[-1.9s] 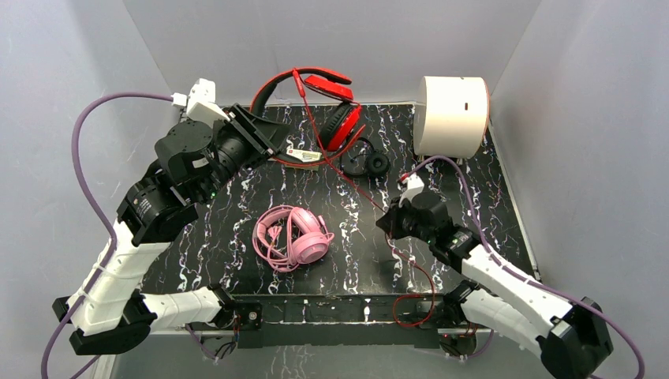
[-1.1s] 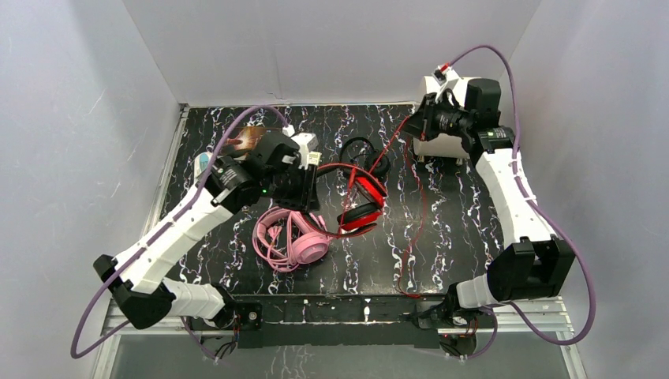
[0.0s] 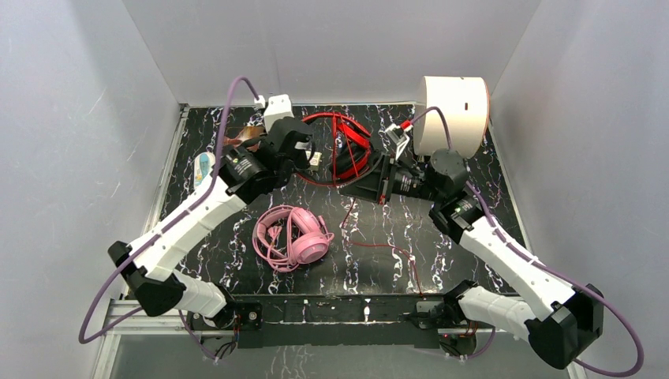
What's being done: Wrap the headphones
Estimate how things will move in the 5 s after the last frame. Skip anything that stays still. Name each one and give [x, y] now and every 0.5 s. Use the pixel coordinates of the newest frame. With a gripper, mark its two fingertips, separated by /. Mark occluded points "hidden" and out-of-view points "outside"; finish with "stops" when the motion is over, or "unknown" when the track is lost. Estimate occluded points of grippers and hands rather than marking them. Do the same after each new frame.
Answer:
red headphones with cable: [339, 150] [344, 134] [339, 112] [339, 112] [334, 124] [333, 149] [344, 185] [342, 191] [341, 189] [342, 182] [343, 165]
robot's left gripper: [292, 153]/[298, 152] [312, 145]/[317, 143] [321, 128]/[324, 126] [319, 123]/[322, 121] [283, 128]/[287, 126] [315, 161]/[319, 162] [300, 174]/[303, 177] [309, 166]/[311, 169] [310, 157]/[312, 160] [309, 163]/[311, 165] [310, 157]/[313, 158]
robot's right gripper: [341, 190]/[341, 190] [341, 188]/[342, 187] [337, 203]/[345, 193] [330, 207]/[334, 200] [361, 225]/[361, 225] [362, 188]/[362, 188] [374, 171]/[375, 171] [370, 173]/[371, 173] [369, 176]/[369, 177] [359, 176]/[360, 179] [343, 189]/[345, 189]

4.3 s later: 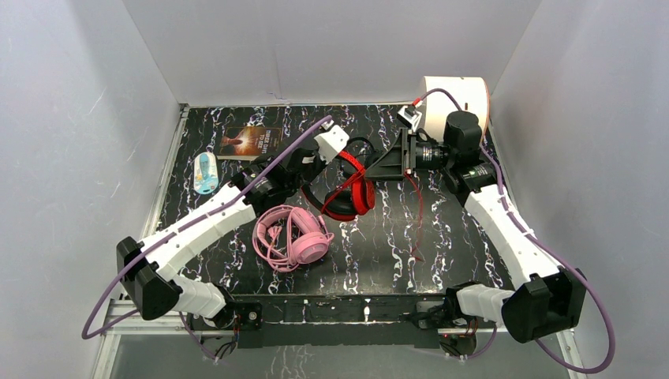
red headphones with cable: [342, 187] [343, 171] [344, 154] [345, 138] [346, 136] [346, 133] [346, 133] [339, 145] [341, 160] [339, 169] [338, 175]
robot's left gripper: [309, 158]/[312, 160] [306, 163]/[309, 165] [314, 159]/[317, 159] [307, 154]/[310, 153] [304, 143]/[307, 143] [306, 143]/[309, 142] [309, 144]/[311, 144] [309, 144]/[312, 143] [302, 151]/[304, 151] [303, 164]/[306, 164] [301, 174]/[303, 174]
robot's right gripper: [364, 174]/[365, 176] [356, 183]/[356, 183] [339, 192]/[342, 192] [342, 207]/[356, 203] [345, 216]/[357, 208] [343, 207]/[359, 188] [334, 195]/[347, 176] [335, 190]/[335, 190] [319, 173]/[319, 173] [303, 132]/[303, 132] [320, 138]/[320, 138]

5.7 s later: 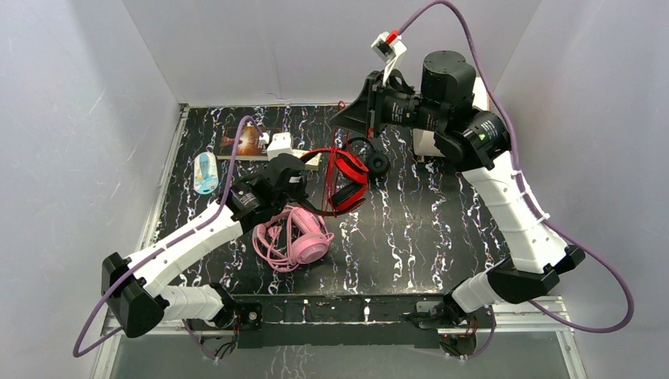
red headphones with cable: [338, 181] [332, 157] [340, 143] [338, 138] [337, 143] [337, 147] [338, 149] [338, 149] [339, 149] [340, 151] [338, 183]
robot's left gripper: [299, 184]/[302, 183] [294, 169]/[296, 168] [302, 155]/[305, 154] [309, 156]/[311, 155] [307, 161]/[309, 160] [305, 161]/[308, 160] [305, 160]/[307, 159] [306, 159]/[308, 159] [306, 159]/[309, 158] [309, 160]/[312, 160] [324, 183]/[325, 185]
robot's right gripper: [331, 121]/[331, 121] [334, 179]/[334, 179] [335, 215]/[335, 215] [347, 207]/[347, 207] [346, 214]/[356, 212] [339, 197]/[350, 215] [332, 210]/[338, 229] [328, 205]/[333, 225] [321, 206]/[325, 223] [324, 213]/[324, 213] [352, 204]/[352, 204]

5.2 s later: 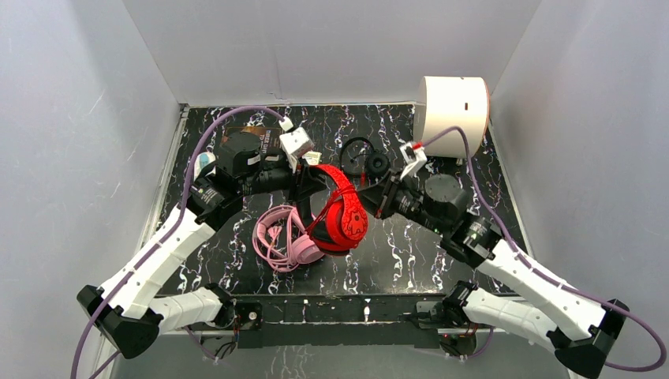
red headphones with cable: [334, 209] [334, 213] [332, 215] [327, 215] [323, 218] [328, 211] [337, 207] [343, 202] [343, 190] [344, 178] [344, 175]
robot's left gripper: [325, 184]/[326, 186] [321, 175]/[322, 177] [327, 160]/[328, 163] [320, 154]/[321, 157] [321, 153]/[322, 155] [318, 137]/[320, 140] [311, 165]/[313, 167] [314, 187]/[316, 188] [309, 180]/[311, 180] [308, 175]/[311, 175] [308, 174]/[310, 174]
robot's right gripper: [352, 193]/[352, 193] [344, 197]/[344, 197] [331, 187]/[331, 187] [328, 203]/[330, 203] [324, 203]/[327, 202] [330, 200]/[337, 195] [362, 185]/[391, 174] [399, 177]/[431, 174] [375, 204]/[386, 224] [350, 217]/[358, 242] [332, 226]/[339, 245]

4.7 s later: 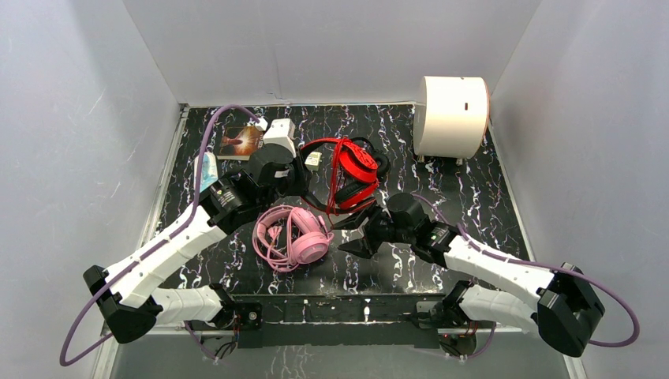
red headphones with cable: [344, 175] [344, 175] [345, 175] [342, 221] [326, 246] [332, 231] [336, 224] stops
robot's left gripper: [308, 174]/[310, 174] [309, 174]/[311, 174] [311, 174]/[314, 174] [333, 201]/[334, 203] [337, 189]/[337, 192] [339, 165]/[340, 168] [338, 158]/[339, 161] [351, 160]/[352, 163] [348, 161]/[350, 164] stops
robot's right gripper: [333, 226]/[340, 246] [333, 226]/[335, 236] [333, 229]/[333, 229] [349, 208]/[349, 208] [339, 191]/[339, 191] [348, 186]/[348, 186] [356, 203]/[356, 203] [349, 198]/[349, 198] [331, 208]/[331, 208] [322, 220]/[322, 220] [327, 221]/[323, 215]

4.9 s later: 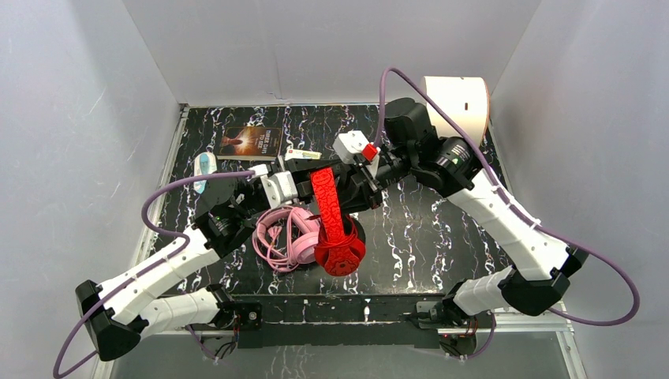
red headphones with cable: [338, 225] [333, 227] [334, 209] [336, 191] [338, 183] [340, 177] [342, 174] [344, 172] stops
robot's left gripper: [348, 160]/[349, 163] [338, 160]/[339, 163] [328, 163]/[329, 165] [317, 173]/[319, 173] [316, 187]/[318, 187] [311, 189]/[313, 188] [311, 190]/[313, 189] [313, 186]/[315, 186] [316, 183]/[318, 183] stops
robot's right gripper: [324, 219]/[323, 217] [330, 222]/[322, 204] [332, 205]/[333, 170] [389, 164]/[419, 154] [385, 187]/[410, 184] [367, 189]/[379, 209] [349, 198]/[359, 225] [331, 207]/[340, 234] [325, 208]/[329, 227] [322, 218]/[322, 220] [333, 224]/[333, 224]

